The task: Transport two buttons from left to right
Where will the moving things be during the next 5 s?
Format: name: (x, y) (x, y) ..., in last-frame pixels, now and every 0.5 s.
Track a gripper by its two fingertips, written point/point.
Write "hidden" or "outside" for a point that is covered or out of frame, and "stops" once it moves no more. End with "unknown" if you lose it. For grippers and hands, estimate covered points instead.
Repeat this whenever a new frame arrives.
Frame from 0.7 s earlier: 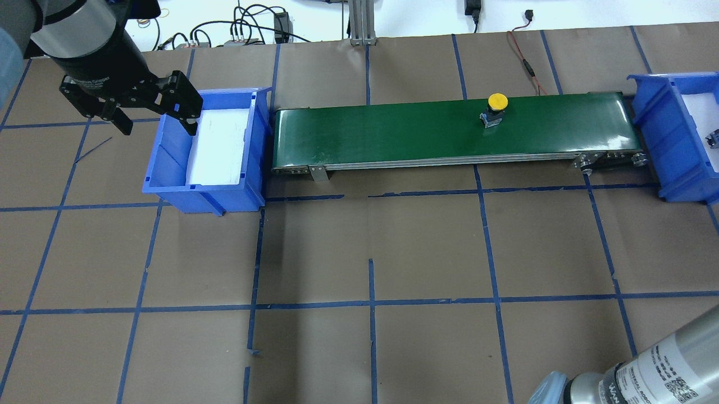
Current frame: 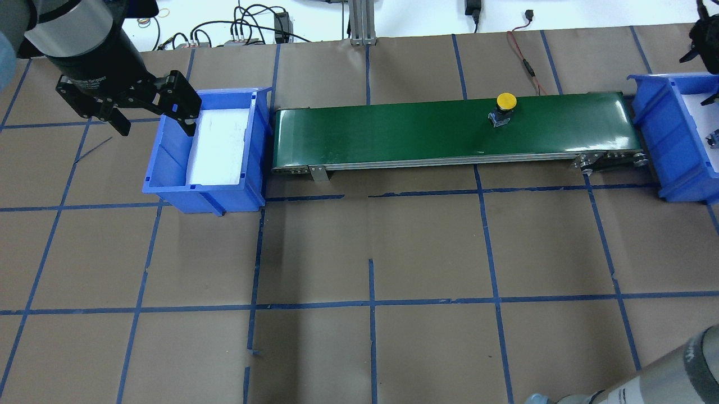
yellow push button: (503, 109) (509, 108) (514, 108) (521, 108) (528, 108) (533, 108) (537, 108) (540, 106) (562, 93) (615, 68) (716, 95)
robot's right gripper: (707, 101)/(688, 61) (619, 103)/(604, 66) (566, 115)/(554, 81) (550, 118)/(539, 84) (547, 122)/(536, 89) (545, 124)/(533, 92) (544, 123)/(533, 94) (543, 121)/(535, 100) (561, 107)/(555, 93) (652, 80)/(648, 64) outside

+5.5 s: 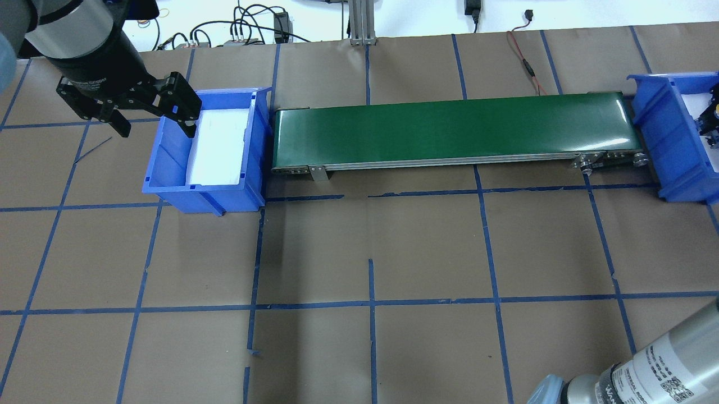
yellow push button: (712, 117) (709, 129) stops
robot's right gripper: (707, 131)/(705, 116) (692, 151)/(689, 136) outside/(713, 111) outside outside outside (575, 135)/(614, 101) (484, 116)/(538, 99) (484, 92)/(545, 89) (493, 90)/(555, 90) (495, 92)/(557, 91)

